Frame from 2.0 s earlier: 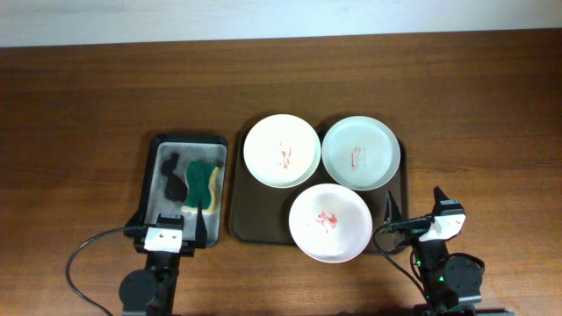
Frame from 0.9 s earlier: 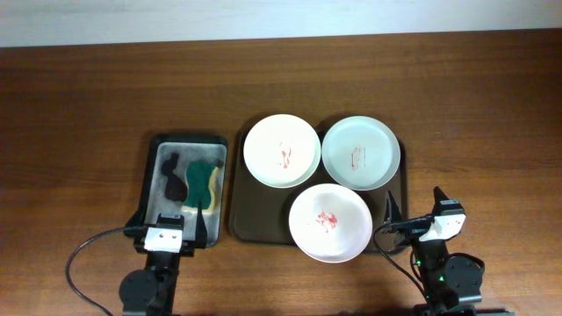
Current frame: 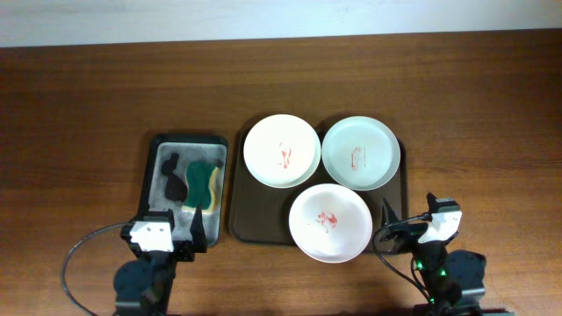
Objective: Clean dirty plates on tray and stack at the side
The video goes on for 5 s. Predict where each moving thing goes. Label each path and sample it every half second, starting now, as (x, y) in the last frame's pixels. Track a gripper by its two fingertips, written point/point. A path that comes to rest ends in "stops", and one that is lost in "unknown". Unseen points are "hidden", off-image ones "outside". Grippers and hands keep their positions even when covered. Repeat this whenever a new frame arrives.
green and yellow sponge: (201, 186) (201, 186) (201, 186) (204, 189) (200, 194) (200, 196) (197, 201) (196, 200) (199, 202) (199, 202) (197, 194)
robot's left gripper: (151, 204)/(198, 206) (151, 189)/(198, 189) (174, 180)/(209, 179) (202, 192)/(210, 192) (182, 193)/(211, 194) (198, 210)/(198, 210) (184, 185)/(214, 186) (197, 187)/(197, 187) (179, 193)/(210, 192) (183, 202)/(208, 198) (195, 198)/(195, 198)
robot's right gripper: (384, 200)/(427, 196) (380, 193)/(423, 192) (372, 186)/(414, 188) (372, 186)/(414, 188) (372, 187)/(414, 188) (372, 187)/(414, 188) (372, 187)/(414, 188) (372, 187)/(414, 188) (372, 187)/(414, 188) (372, 187)/(414, 188) (373, 192)/(414, 193)

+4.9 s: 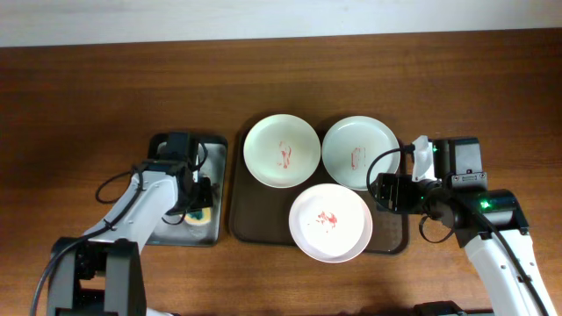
green and yellow sponge: (199, 202) (190, 164) (189, 164) (189, 163) (180, 135) (200, 165) (222, 174) (303, 195) (313, 208) (313, 209) (309, 195)
pale pink plate: (330, 223) (330, 223) (327, 223) (322, 217) (321, 214) (321, 214) (321, 214) (321, 215) (318, 214) (319, 216) (321, 219)
robot's left gripper: (196, 204)/(196, 204) (187, 176)/(187, 176) (185, 176)/(185, 176) (185, 175)/(185, 175) (177, 137)/(177, 137) (196, 188)/(196, 188) (212, 186)/(212, 186) (309, 196)/(309, 196) (314, 215)/(314, 215) (311, 223)/(311, 223) (295, 201)/(295, 201)
robot's right gripper: (372, 189)/(414, 190) (368, 204)/(396, 207) (362, 218)/(370, 219) (358, 216)/(358, 216) (357, 215)/(358, 215) (358, 216)/(358, 216) (358, 216)/(358, 216) (357, 218)/(358, 218) stops

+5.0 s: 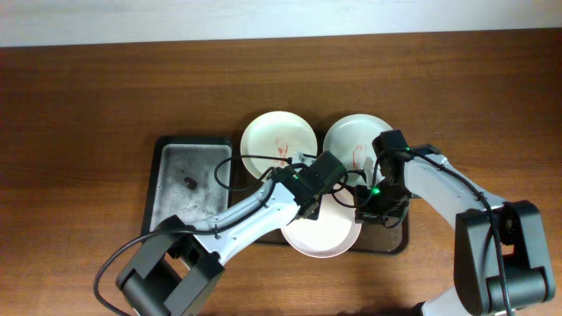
green and yellow sponge: (309, 195) (335, 217) (298, 201) (233, 190) (208, 190) (208, 195) (207, 196) (209, 200) stops
pale pink plate: (321, 219) (321, 220) (315, 212) (329, 199) (342, 187) (346, 175) (337, 165) (338, 158) (407, 144) (441, 155) (449, 162)
robot's left gripper: (295, 201)/(295, 201) (335, 220)/(335, 220) (295, 206)/(295, 206) (219, 181)/(219, 181) (206, 194)/(208, 194) (190, 178)/(229, 179) (201, 185)/(216, 186) (211, 206)/(214, 206) (190, 183)/(231, 183) stops
robot's right gripper: (357, 222)/(358, 222) (358, 222)/(358, 222) (352, 221)/(361, 222) (359, 218)/(359, 218) (400, 182)/(400, 182) (368, 163)/(368, 163) (368, 160)/(368, 160) (369, 160)/(369, 159) (416, 152)/(416, 152) (480, 163)/(495, 181) (312, 154)/(330, 152)

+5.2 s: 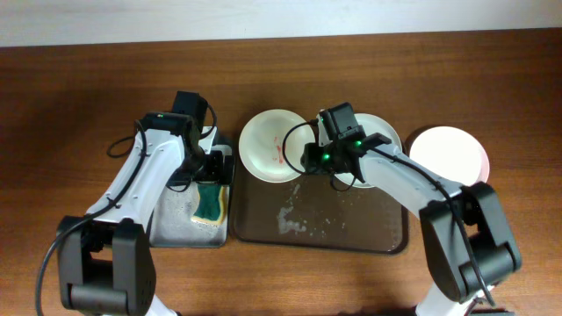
green and yellow sponge: (210, 200) (210, 200) (210, 200) (210, 200) (209, 201) (208, 201) (212, 196) (214, 178) (194, 141) (231, 161) (267, 180)
cream plate: (277, 146) (285, 192) (289, 198) (286, 193) (285, 190) stops
robot's left gripper: (191, 182)/(231, 182) (191, 182)/(232, 181) (191, 182)/(232, 182) (191, 182)/(232, 182) (194, 201)/(231, 200) (189, 199)/(225, 197) (212, 201)/(213, 201) (212, 183)/(212, 183) (187, 151)/(187, 151) (187, 157)/(187, 157) (243, 179)/(244, 179)
robot's right gripper: (302, 162)/(315, 161) (320, 204)/(338, 206) (313, 175)/(328, 173) (315, 190)/(327, 193) (321, 197)/(322, 197) (321, 197)/(322, 198) (321, 198)/(322, 198) (321, 198)/(322, 198) (321, 198)/(322, 198) (321, 198)/(322, 198) (319, 193)/(320, 194)

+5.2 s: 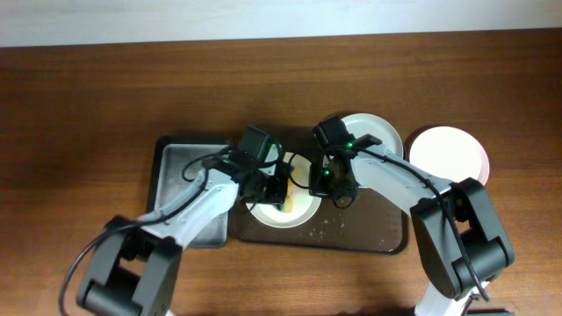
green and yellow sponge: (284, 189) (289, 191) (292, 188) (288, 184) (273, 183) (287, 183) (274, 183) (236, 184) (198, 185) (197, 193) (197, 197)
cream plate: (283, 190) (282, 187) (282, 184) (283, 181) (286, 190) (286, 194) (293, 180) (303, 160) (313, 140) (398, 154) (449, 162)
pale blue plate: (364, 150) (364, 150) (364, 150) (364, 150) (364, 150) (364, 150) (364, 150) (364, 150) (364, 150) (364, 150) (352, 157)
robot's left gripper: (284, 194)/(284, 194) (290, 192)/(290, 192) (264, 180)/(265, 180) (292, 191)/(293, 191) (267, 178)/(267, 178) (285, 187)/(285, 187) (269, 187)/(270, 187) (201, 180)/(201, 180) (194, 191)/(194, 191) (191, 190)/(194, 190) (178, 191)/(206, 189)
robot's right gripper: (319, 193)/(319, 193) (319, 196)/(320, 196) (320, 197)/(320, 197) (319, 189)/(319, 189) (322, 196)/(323, 196) (318, 193)/(326, 193) (316, 193)/(316, 193) (366, 157)/(366, 157) (351, 141)/(351, 141) (495, 179)/(495, 179) (386, 167)/(399, 171)

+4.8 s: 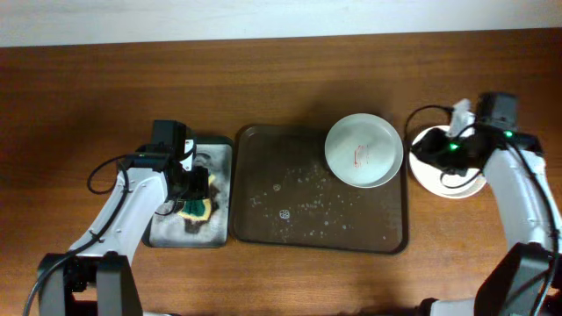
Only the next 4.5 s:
green and yellow sponge: (197, 197) (197, 197) (197, 197) (199, 196) (191, 170) (185, 145) (200, 177) (267, 172) (286, 188) (248, 181)
pale blue plate: (364, 150) (334, 168) (310, 181) (302, 184) (302, 184) (302, 184) (302, 184) (288, 197) stops
robot's left gripper: (179, 191)/(205, 189) (177, 191)/(206, 189) (182, 192)/(206, 187) (198, 186)/(198, 186) (196, 197)/(196, 197) (170, 133)/(170, 133) (195, 179)/(195, 179) (295, 193)/(295, 193) (291, 190)/(291, 190) (252, 172)/(252, 172)
robot's right gripper: (412, 150)/(424, 156) (359, 191)/(359, 191) (337, 180)/(337, 180) (338, 188)/(338, 188) (338, 189)/(338, 189) (338, 189)/(338, 189) (338, 190)/(338, 190) (324, 197)/(324, 197) (324, 197)/(324, 197) (320, 190)/(324, 190)

